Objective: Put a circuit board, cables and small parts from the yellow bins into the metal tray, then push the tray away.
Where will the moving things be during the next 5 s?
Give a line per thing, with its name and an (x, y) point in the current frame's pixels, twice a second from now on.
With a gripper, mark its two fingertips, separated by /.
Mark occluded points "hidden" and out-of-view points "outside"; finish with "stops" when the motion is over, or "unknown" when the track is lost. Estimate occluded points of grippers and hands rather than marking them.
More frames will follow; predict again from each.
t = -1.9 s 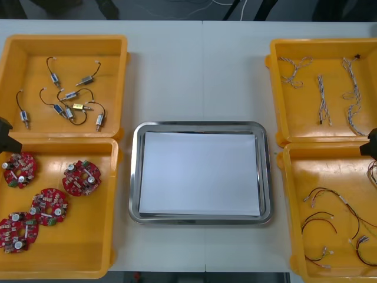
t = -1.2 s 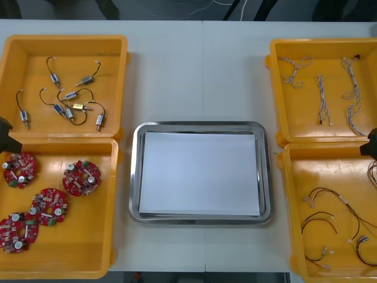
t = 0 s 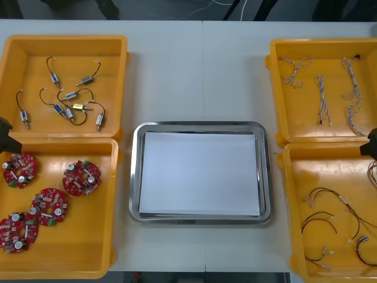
robot's left gripper: (19, 151)/outside (19, 151)/outside (19, 151)/outside (19, 151)/outside (19, 151)/outside (19, 151)/outside (19, 151)/outside (19, 151)/outside (19, 151)/outside (18, 156)/outside (18, 160)/outside
robot's right gripper: (361, 152)/outside (361, 152)/outside (361, 152)/outside (361, 152)/outside (361, 152)/outside (361, 152)/outside (361, 152)/outside (361, 152)/outside (361, 152)/outside (361, 152)/outside (360, 169)/outside

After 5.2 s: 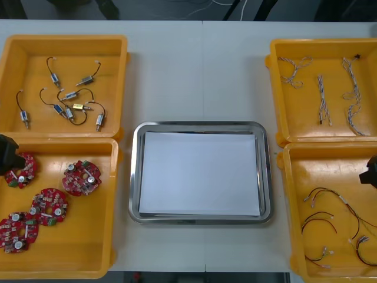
round red circuit board: (49, 207) (49, 207) (49, 207) (49, 207) (49, 207) (49, 207) (51, 207) (53, 206) (43, 201) (30, 194) (24, 182)
robot's left gripper: (23, 165)/outside (37, 178)/(16, 179) (38, 198)/(18, 196) (52, 212)/(33, 208) (61, 218)/(43, 213) (64, 223)/(46, 218) (64, 225)/(51, 220) (58, 222)/(56, 221) (50, 225)/(48, 224) (33, 217)/(31, 216) (21, 202)/(19, 202)
robot's right gripper: (361, 181)/outside (358, 199)/outside (353, 194)/(372, 188) (347, 198)/(364, 188) (346, 205)/(361, 196) (333, 201)/(347, 191) (337, 204)/(351, 193) (337, 204)/(350, 193) (334, 204)/(347, 193) (340, 199)/(340, 198) (345, 192)/(346, 192)

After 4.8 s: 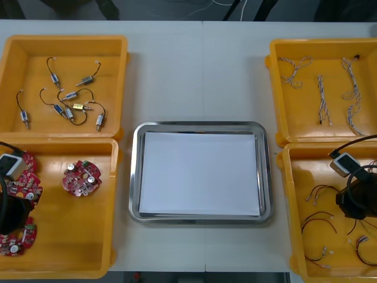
round red circuit board: (22, 190) (29, 167) (55, 146) (108, 144) (140, 150) hidden hidden hidden hidden (170, 184) (170, 184)
multicoloured wire harness: (344, 204) (357, 196) (370, 177) (370, 156) (342, 153) (328, 155) (314, 156) (309, 157) (308, 157) (297, 163) (252, 177)
robot's left gripper: (23, 210)/(20, 210) (25, 189)/(23, 188) (53, 165)/(51, 163) (108, 164)/(106, 162) (145, 175)/(143, 174) (168, 185)/(166, 184) (173, 201)/(170, 200) (174, 202)/(169, 199) (180, 204)/(163, 195) (166, 179)/(146, 173) (128, 151)/(106, 149)
robot's right gripper: (339, 196)/(340, 195) (358, 191)/(359, 190) outside outside (341, 146)/(341, 145) (317, 147)/(317, 146) (305, 148)/(305, 147) (305, 149)/(306, 147) (306, 149)/(306, 148) (293, 153)/(293, 152) (235, 164)/(235, 163)

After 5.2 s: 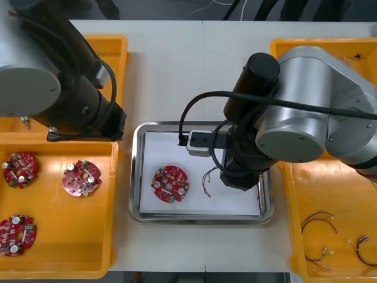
multicoloured wire harness: (234, 182) (237, 187) (233, 189) (232, 191) stops
robot's left gripper: (119, 137)/(97, 137) (93, 125)/(70, 129) (64, 118)/(41, 125) (39, 119)/(15, 125) (30, 117)/(7, 123) (27, 110)/(5, 114) (25, 102)/(3, 106) (31, 98)/(11, 102) (40, 105)/(21, 110) (39, 113)/(20, 118) (38, 117)/(20, 121)
robot's right gripper: (228, 169)/(229, 168) (230, 177)/(230, 176) (228, 179)/(229, 178) (229, 185)/(229, 183) (225, 191)/(230, 173) (233, 182)/(239, 163) (253, 144)/(265, 128) (289, 109)/(307, 97) (332, 95)/(353, 90) (347, 93)/(369, 92) (347, 95)/(368, 96)

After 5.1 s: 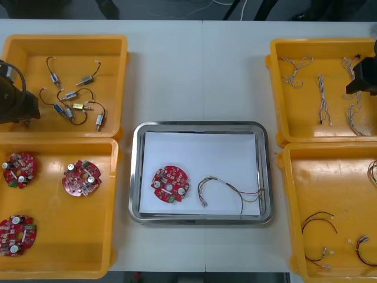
small metal solenoid with black lead: (23, 113) (23, 113) hidden hidden hidden (32, 97) (27, 82) (37, 67) (72, 72) (114, 81) (138, 116)
white twisted cable bundle: (323, 100) (323, 100) (323, 100) (323, 100) (323, 100) (323, 100) (323, 100) (323, 100) (328, 97) (339, 90) (361, 88)
robot's left gripper: (40, 118)/(21, 121) (44, 119)/(26, 123) (38, 120)/(33, 121) (39, 118)/(33, 119) (39, 113)/(34, 114) (37, 110)/(31, 111) (29, 103)/(22, 103) (37, 81)/(30, 81) (72, 83)/(66, 83) (117, 95)/(111, 95) (142, 131)/(136, 131)
robot's right gripper: (347, 93)/(367, 94) (342, 76)/(362, 79) (330, 77)/(349, 79) (325, 76)/(343, 78) (318, 87)/(335, 88) (313, 92)/(330, 93) (313, 96)/(330, 98) (314, 96)/(323, 97) (318, 97)/(319, 97) (334, 83)/(334, 83) (356, 81)/(356, 81)

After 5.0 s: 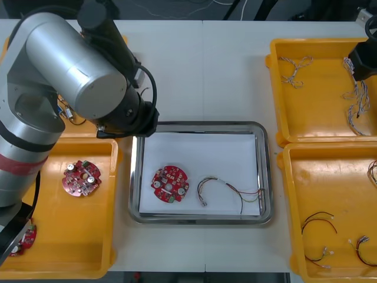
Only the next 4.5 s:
small metal solenoid with black lead: (138, 116) hidden hidden hidden hidden (155, 146) stops
white twisted cable bundle: (361, 88) (365, 97) (349, 102) (335, 110) (326, 119) (293, 138) (255, 136) (234, 142) (227, 147) (226, 149)
robot's left gripper: (142, 131)/(136, 131) (155, 156)/(149, 155) (159, 156)/(154, 155) (166, 159)/(148, 156) (161, 159)/(141, 156) (138, 140)/(117, 139) (100, 113)/(79, 116) (63, 102)/(41, 108) (51, 101)/(29, 106) (46, 98)/(25, 104)
robot's right gripper: (356, 81)/(356, 81) (365, 86)/(366, 85) (342, 96)/(343, 96) (336, 102)/(336, 102) (319, 117)/(319, 117) (288, 136)/(288, 135) (247, 133)/(247, 132) (232, 138)/(232, 137) (225, 144)/(225, 143) (222, 146)/(222, 145)

